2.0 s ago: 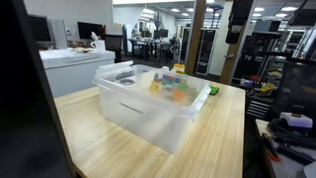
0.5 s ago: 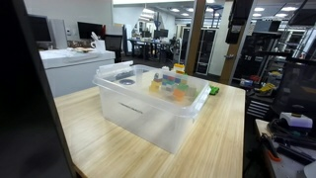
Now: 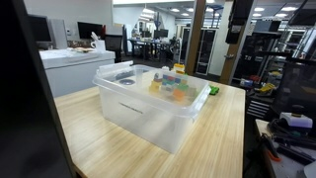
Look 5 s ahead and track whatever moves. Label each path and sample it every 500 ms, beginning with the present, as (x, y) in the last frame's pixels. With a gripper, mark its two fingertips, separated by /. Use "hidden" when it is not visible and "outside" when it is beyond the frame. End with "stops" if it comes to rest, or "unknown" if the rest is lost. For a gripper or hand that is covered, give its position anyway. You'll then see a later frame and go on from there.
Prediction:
gripper: (230, 43)/(231, 44) (230, 43)/(231, 44) (227, 42)/(228, 44) (219, 44)/(215, 47) (218, 54)/(210, 59) (214, 67)/(204, 73) (204, 73)/(193, 80) (195, 77)/(183, 84) (189, 85)/(176, 91) (186, 92)/(177, 97) (187, 92)/(182, 95)

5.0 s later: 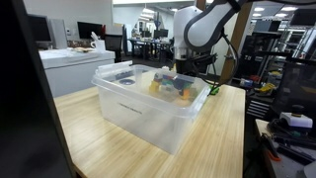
orange and green toy block assembly: (185, 92) (191, 56) (187, 41) (180, 94) (158, 109) (148, 114) stops
gripper: (187, 92)/(182, 95) (194, 57)/(188, 59) (189, 45)/(185, 46) (186, 55)/(182, 59) (186, 47)/(177, 52) (200, 44)/(190, 49) (211, 64)/(202, 70) (218, 81)/(210, 90) (213, 87)/(204, 97) (208, 88)/(197, 96) (209, 92)/(197, 101)

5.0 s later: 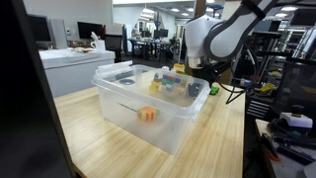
green plastic cup: (197, 92) (197, 92) (197, 92) (196, 64) (189, 51) (159, 98) (153, 120) stops
gripper: (209, 92)/(197, 101) (207, 95)/(198, 101) (206, 94)/(199, 99) (201, 63)/(192, 68) (191, 48)/(183, 51) (190, 54)/(187, 61) (194, 48)/(189, 54) (208, 55)/(202, 61) (209, 69)/(209, 77) (199, 74)/(201, 83) (196, 79)/(196, 89)

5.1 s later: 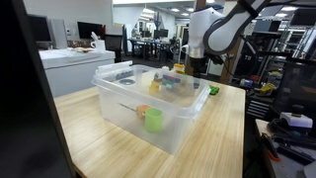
wooden block: (189, 91) (189, 91) (188, 91) (189, 90) (199, 75) (195, 52) (182, 57) (174, 91) (169, 123) stops
gripper: (196, 80)/(196, 89) (192, 81)/(190, 90) (191, 85)/(188, 94) (190, 91)/(188, 96) (208, 78)/(207, 83) (195, 46)/(192, 49) (183, 61)/(183, 67) (178, 67)/(177, 77) (180, 60)/(175, 67) (200, 49)/(189, 50) (207, 51)/(194, 53)

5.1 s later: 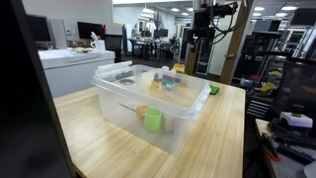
gripper: (206, 50)/(194, 53) (200, 52)/(189, 55) (195, 49)/(185, 53) (194, 50)/(185, 54) (191, 52)/(183, 57) (184, 61)/(178, 66) (184, 69)/(179, 74) (185, 72)/(180, 77) (184, 72)/(178, 77) (181, 74)/(178, 76) (180, 73)/(177, 76)

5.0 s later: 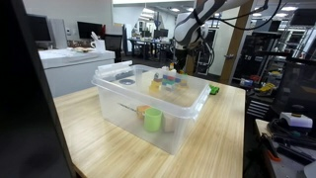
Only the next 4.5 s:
yellow toy truck: (176, 69) (171, 53) (156, 38) (149, 41) (162, 64) (168, 108) stops
gripper: (180, 73)/(177, 76) (178, 56)/(175, 58) (157, 42)/(155, 43) (147, 51)/(148, 52) (168, 64)/(177, 62) (170, 62)/(188, 58) (164, 53)/(172, 53) (168, 58)/(169, 60) (167, 65)/(167, 69) (167, 70)/(167, 75)

